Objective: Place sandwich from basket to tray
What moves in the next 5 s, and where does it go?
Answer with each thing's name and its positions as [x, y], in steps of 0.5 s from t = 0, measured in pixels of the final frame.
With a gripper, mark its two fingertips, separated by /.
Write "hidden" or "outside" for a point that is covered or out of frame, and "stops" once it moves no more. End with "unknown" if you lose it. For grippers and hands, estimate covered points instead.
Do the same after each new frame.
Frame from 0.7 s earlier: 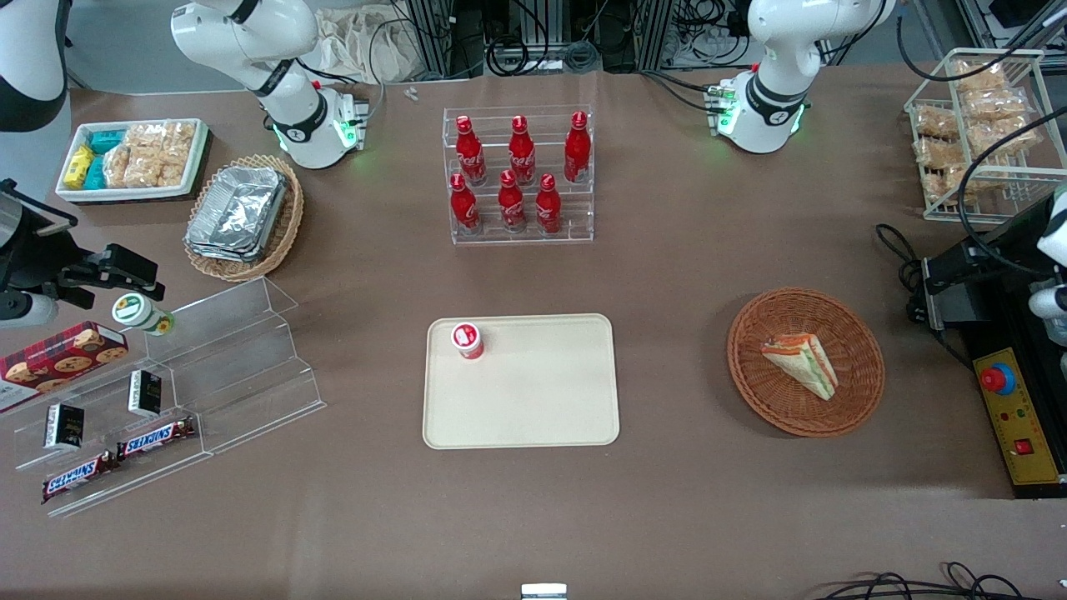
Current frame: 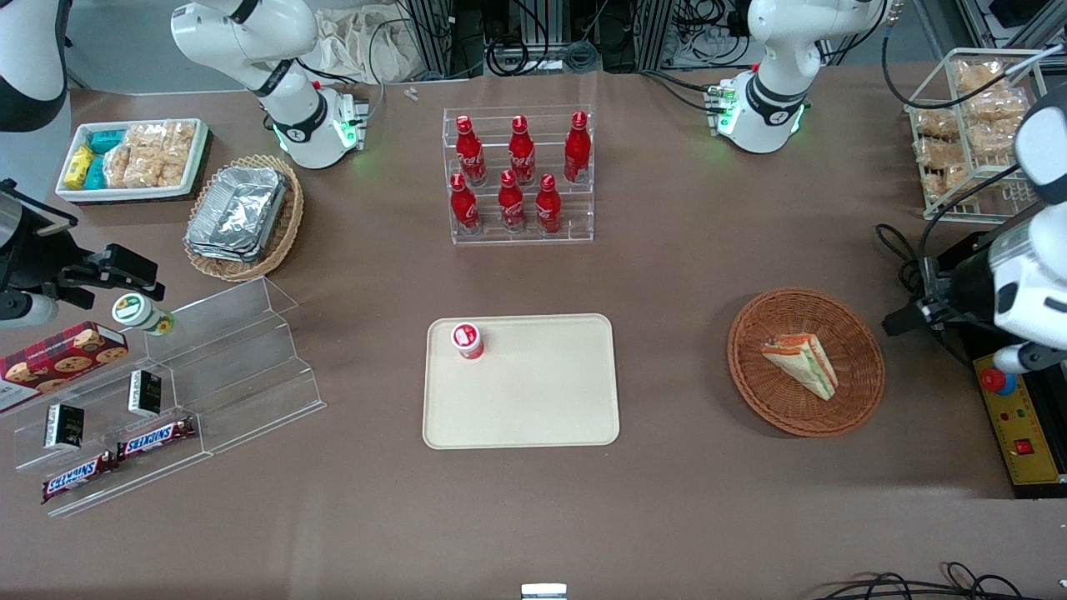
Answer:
wrapped triangular sandwich: [802, 363] [802, 363] [802, 363] [802, 363] [802, 363] [814, 360] [832, 347] [824, 327] hidden hidden hidden
gripper: [888, 332]/[940, 311] [826, 358]/[854, 322] [806, 376]/[825, 337] [802, 374]/[819, 335] [795, 375]/[808, 344] [803, 369]/[809, 356] [835, 347]/[841, 338] [783, 310]/[795, 307] [655, 318]/[666, 318] [591, 334]/[601, 334] [587, 355]/[596, 355]

